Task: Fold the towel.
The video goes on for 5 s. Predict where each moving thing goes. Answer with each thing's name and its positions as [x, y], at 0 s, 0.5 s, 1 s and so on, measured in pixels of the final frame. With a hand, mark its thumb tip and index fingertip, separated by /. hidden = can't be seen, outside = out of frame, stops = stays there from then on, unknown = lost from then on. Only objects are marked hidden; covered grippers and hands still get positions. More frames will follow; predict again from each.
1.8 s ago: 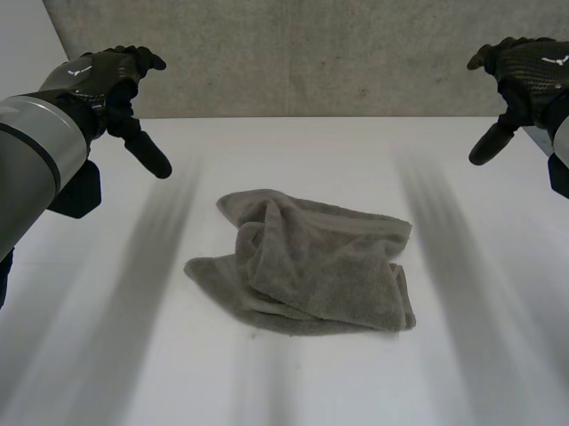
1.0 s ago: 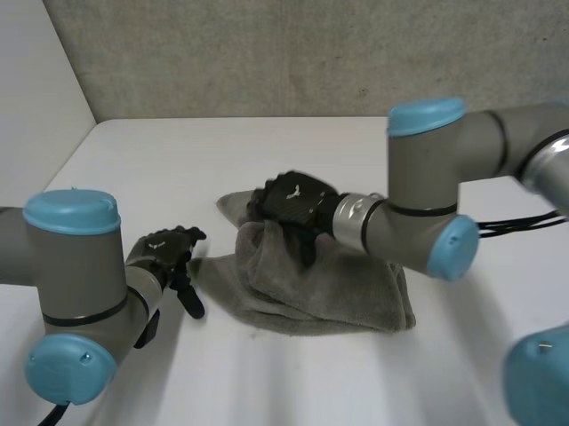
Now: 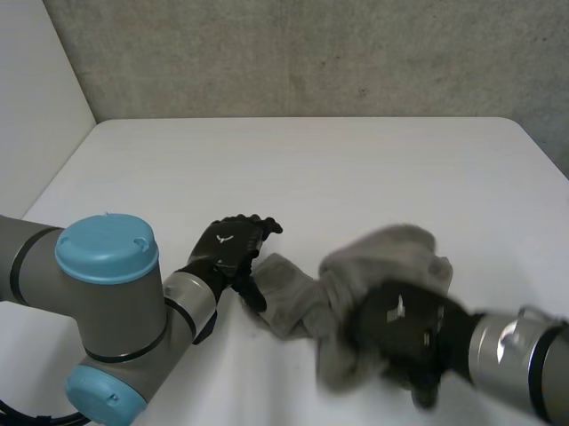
gray towel: [356, 297] [360, 297] [325, 166] [304, 100] [332, 260] [336, 269] [338, 256] [314, 168] [279, 154] [292, 246] [292, 250]
left hand: [260, 307]/[279, 230] [272, 319]/[300, 246] [216, 181]/[232, 132] [178, 118]/[186, 90] [201, 313]/[217, 277] [197, 331]/[230, 241] [224, 289]/[259, 227] [209, 180]/[219, 154] [163, 205]/[166, 176] [162, 285]/[171, 249] [156, 270]/[173, 236]
right hand: [425, 402]/[349, 335] [387, 252]/[343, 193] [398, 159]/[371, 114] [410, 127]/[395, 96] [431, 293]/[401, 259] [441, 273]/[402, 210] [412, 253]/[370, 208] [416, 137]/[397, 104] [437, 202]/[415, 169] [458, 278]/[437, 250] [467, 286]/[445, 257]

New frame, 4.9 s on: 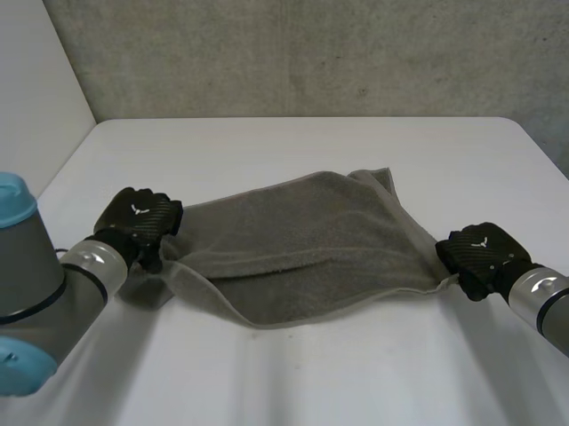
gray towel: [292, 249] [293, 251] [294, 253] [293, 242] [312, 194] [335, 164] [297, 59] [312, 210] [323, 235] [339, 224] [302, 13]
left hand: [157, 267]/[174, 233] [152, 279]/[165, 250] [147, 291]/[156, 267] [123, 277]/[139, 249] [71, 122]/[84, 99] [91, 138]/[101, 119] outside [153, 245]/[162, 226] [126, 246]/[136, 225] [156, 251]/[167, 228] outside
right hand: [465, 287]/[443, 257] [473, 282]/[452, 255] [481, 278]/[461, 252] [494, 255]/[474, 224] [555, 142]/[532, 102] [553, 144]/[526, 111] outside [460, 269]/[437, 241] [534, 270]/[503, 241] [546, 233]/[517, 213] [556, 21]/[539, 11]

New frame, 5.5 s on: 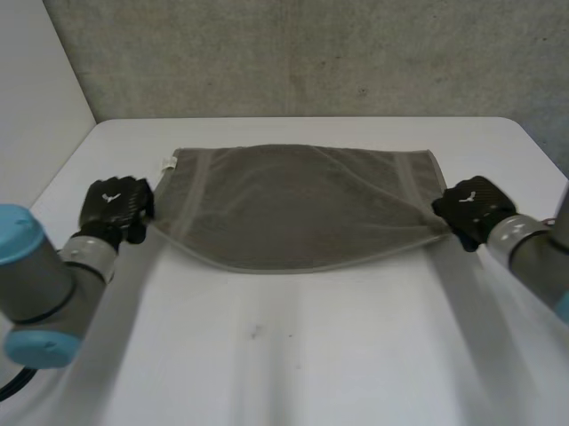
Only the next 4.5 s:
gray towel: [300, 204] [332, 229] [336, 231] [334, 229] [334, 229] [336, 228] [346, 228] [366, 231] [346, 236] [344, 236]
left hand: [140, 236]/[150, 217] [151, 204]/[159, 183] [163, 212]/[171, 164] [176, 231]/[184, 149] [181, 242]/[188, 155] [179, 240]/[185, 154] [179, 240]/[184, 154] [179, 241]/[184, 154] [180, 241]/[186, 153] [196, 238]/[205, 146]
right hand: [464, 242]/[438, 212] [491, 223]/[463, 197] [496, 232]/[469, 190] [496, 248]/[470, 184] [525, 262]/[507, 212] [538, 258]/[519, 217] [465, 237]/[444, 207] [331, 201]/[306, 170] [292, 255]/[260, 211] [432, 280]/[410, 240]

